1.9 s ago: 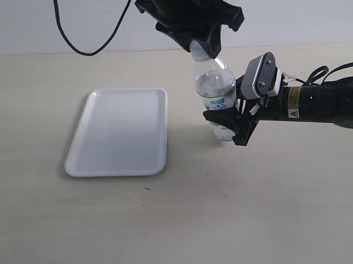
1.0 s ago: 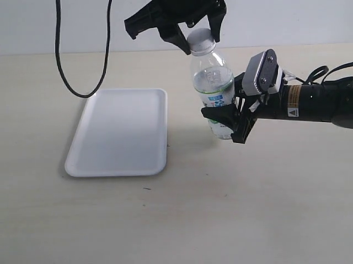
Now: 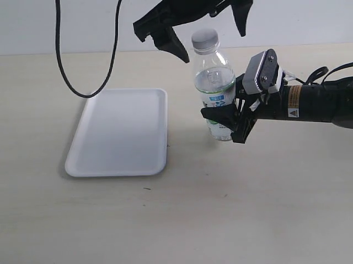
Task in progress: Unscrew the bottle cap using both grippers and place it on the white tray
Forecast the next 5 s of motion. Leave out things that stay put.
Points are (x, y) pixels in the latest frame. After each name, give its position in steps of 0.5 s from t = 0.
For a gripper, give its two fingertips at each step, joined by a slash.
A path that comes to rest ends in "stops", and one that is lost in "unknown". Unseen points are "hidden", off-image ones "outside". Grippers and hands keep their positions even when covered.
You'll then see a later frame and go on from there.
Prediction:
white bottle cap: (205, 40) (205, 42) (204, 44) (204, 45) (204, 45) (204, 45) (204, 43) (203, 45) (201, 45) (203, 35) (205, 24)
robot's left gripper: (188, 58)/(241, 30) (179, 33)/(227, 43) (204, 18)/(227, 51) (191, 36)/(211, 60) (193, 41)/(209, 62) (195, 39)/(211, 60) (198, 35)/(212, 53) (199, 40)/(213, 52) (193, 50)/(215, 53) (195, 36)/(223, 31) (194, 40)/(222, 26)

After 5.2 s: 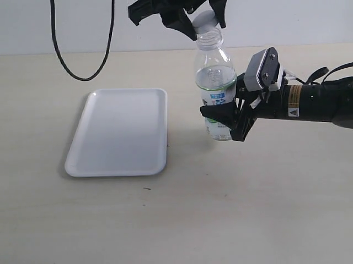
clear plastic bottle with lime label: (216, 89) (219, 82) (228, 73) (229, 75) (229, 76) (228, 78) (224, 81) (224, 84) (226, 86) (230, 88) (230, 88)
white bottle cap: (205, 21) (187, 13) (146, 53) (129, 103) (127, 119) (125, 131) stops
robot's left gripper: (196, 35)/(224, 21) (175, 20)/(202, 9) (136, 64)/(159, 68) (123, 110)/(142, 116) (121, 129)/(139, 136) (117, 127)/(143, 138) (114, 101)/(142, 112) (111, 97)/(138, 105) (100, 94)/(129, 103) (82, 83)/(113, 92) (53, 83)/(74, 90)
robot's right gripper: (201, 112)/(211, 91) (204, 108)/(216, 90) (210, 93)/(226, 80) (211, 95)/(227, 82) (210, 98)/(226, 85) (210, 98)/(226, 85) (207, 101)/(222, 85) (205, 105)/(220, 89) (203, 107)/(222, 87) (198, 110)/(222, 83) (208, 114)/(233, 89)

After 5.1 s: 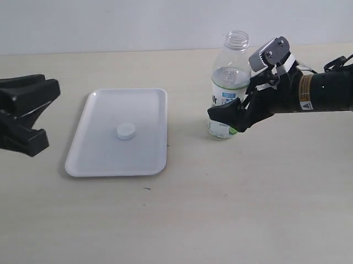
robot's left gripper: (44, 83)/(58, 88) outside outside outside outside stops
robot's right gripper: (210, 114)/(235, 89) (236, 117)/(249, 105) (258, 119)/(258, 118) (281, 104)/(281, 104) outside outside outside outside outside stops

